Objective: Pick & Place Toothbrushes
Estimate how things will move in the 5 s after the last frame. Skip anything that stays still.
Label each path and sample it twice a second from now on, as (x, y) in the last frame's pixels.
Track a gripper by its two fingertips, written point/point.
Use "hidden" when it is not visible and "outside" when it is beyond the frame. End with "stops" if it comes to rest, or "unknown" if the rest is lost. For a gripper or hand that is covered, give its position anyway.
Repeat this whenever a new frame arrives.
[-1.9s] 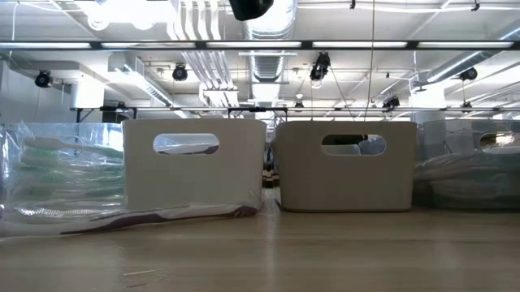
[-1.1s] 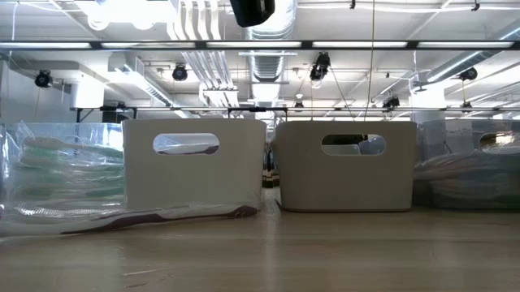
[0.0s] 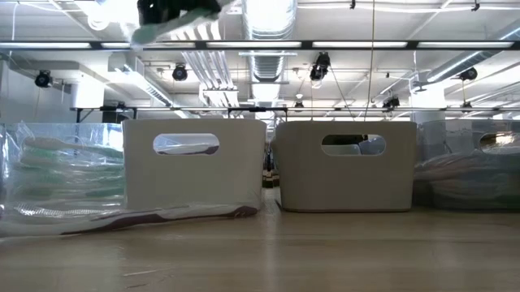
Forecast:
green wrapped toothbrush: (180, 21) (129, 62) (104, 83) (91, 107) (81, 128) (83, 138) (84, 144) (83, 158) stops
robot's left gripper: (217, 15)/(219, 12) (159, 67)/(161, 66) (138, 86)/(140, 86) (138, 103)/(140, 102) (129, 134)/(131, 134) (134, 149)/(136, 149) (132, 154)/(138, 154) (127, 138)/(136, 138) (144, 116)/(153, 114) (183, 91)/(192, 83) (190, 41)/(196, 24)
robot's right gripper: outside (397, 22)/(390, 30) (413, 33)/(409, 43) (414, 38)/(411, 45) (413, 34)/(409, 44) (413, 35)/(407, 47) (415, 41)/(409, 53) (418, 55)/(414, 63) (419, 31)/(415, 36) outside outside

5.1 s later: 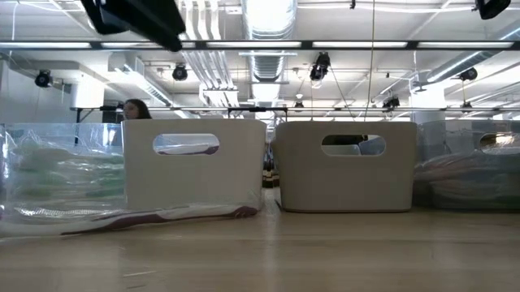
purple wrapped toothbrush: (123, 221) (123, 221) (123, 221) (123, 221) (123, 221) (123, 221) (112, 225) stops
white plastic bin: (194, 166) (194, 166) (194, 166) (194, 166) (194, 166) (194, 166) (202, 166) stops
robot's left gripper: (183, 46)/(188, 30) (182, 87)/(185, 73) (171, 62)/(166, 43) (163, 118)/(157, 104) (153, 169)/(154, 168) (145, 191)/(146, 192) (124, 203)/(118, 203) (139, 161)/(134, 161) (153, 166)/(147, 164) (169, 182)/(159, 181) (160, 199)/(155, 203)

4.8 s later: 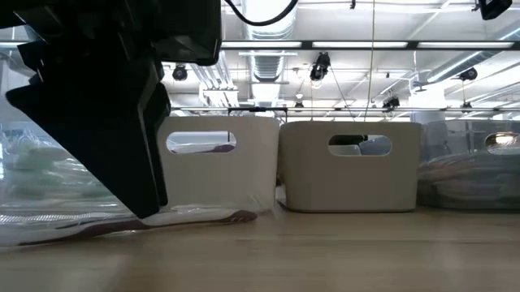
purple wrapped toothbrush: (110, 225) (109, 225) (107, 224) (106, 224) (106, 224) (106, 223) (108, 224) (83, 229) (54, 113) (204, 16) (298, 18)
robot's left gripper: (162, 198)/(155, 202) (159, 177)/(154, 177) (102, 128)/(92, 121) (17, 130)/outside (53, 143)/(21, 135) (28, 226)/outside outside outside (1, 61)/(0, 60) outside (249, 3)/(249, 3)

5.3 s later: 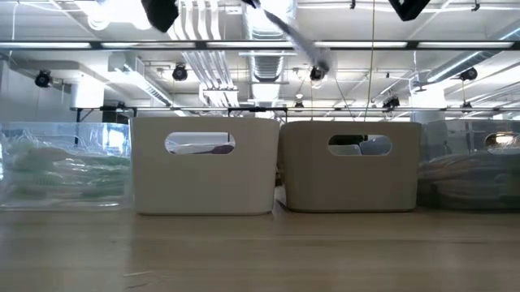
purple wrapped toothbrush: (288, 31) hidden (348, 3) (337, 7) (335, 10) (361, 7) (369, 9) (355, 8) hidden hidden hidden
robot's left gripper: (253, 3)/(253, 3) outside outside outside outside outside (203, 12)/(205, 20) (180, 48)/(183, 57) (278, 24)/(278, 24) outside outside
robot's right gripper: outside outside outside outside/(304, 14) (308, 4)/(307, 7) (339, 8)/(339, 10) outside/(360, 1) (346, 5)/(345, 7) outside outside outside

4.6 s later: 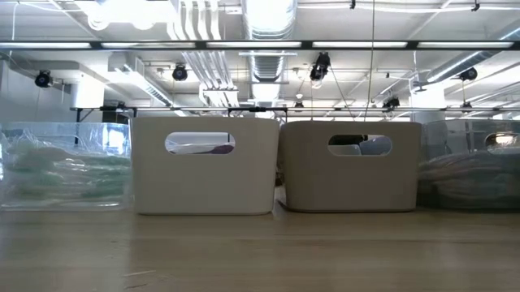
purple wrapped toothbrush: hidden hidden hidden hidden hidden hidden hidden hidden (239, 5) (226, 10) (212, 6)
robot's right gripper: outside outside outside outside outside outside outside outside outside (386, 2)/(387, 8) (394, 1)/(394, 7)

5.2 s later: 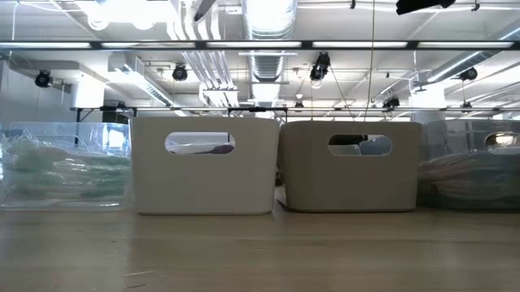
purple wrapped toothbrush: (208, 2) (203, 24) (208, 53) (216, 80) (214, 109) (211, 124) (209, 139) (207, 143) stops
robot's left gripper: outside (216, 37)/(218, 35) (218, 65)/(220, 63) (226, 96)/(229, 93) (226, 121)/(230, 119) (224, 147)/(229, 144) (221, 155)/(229, 151) (222, 141)/(239, 131) (216, 129)/(231, 121) (240, 54)/(250, 43) outside
robot's right gripper: (397, 7)/(397, 13) (398, 17)/(399, 21) (398, 16)/(399, 21) (398, 17)/(399, 21) (403, 23)/(404, 28) (403, 24)/(404, 27) (403, 25)/(404, 28) (403, 25)/(404, 29) (404, 28)/(404, 31) (405, 38)/(405, 39) (381, 26)/(380, 29)

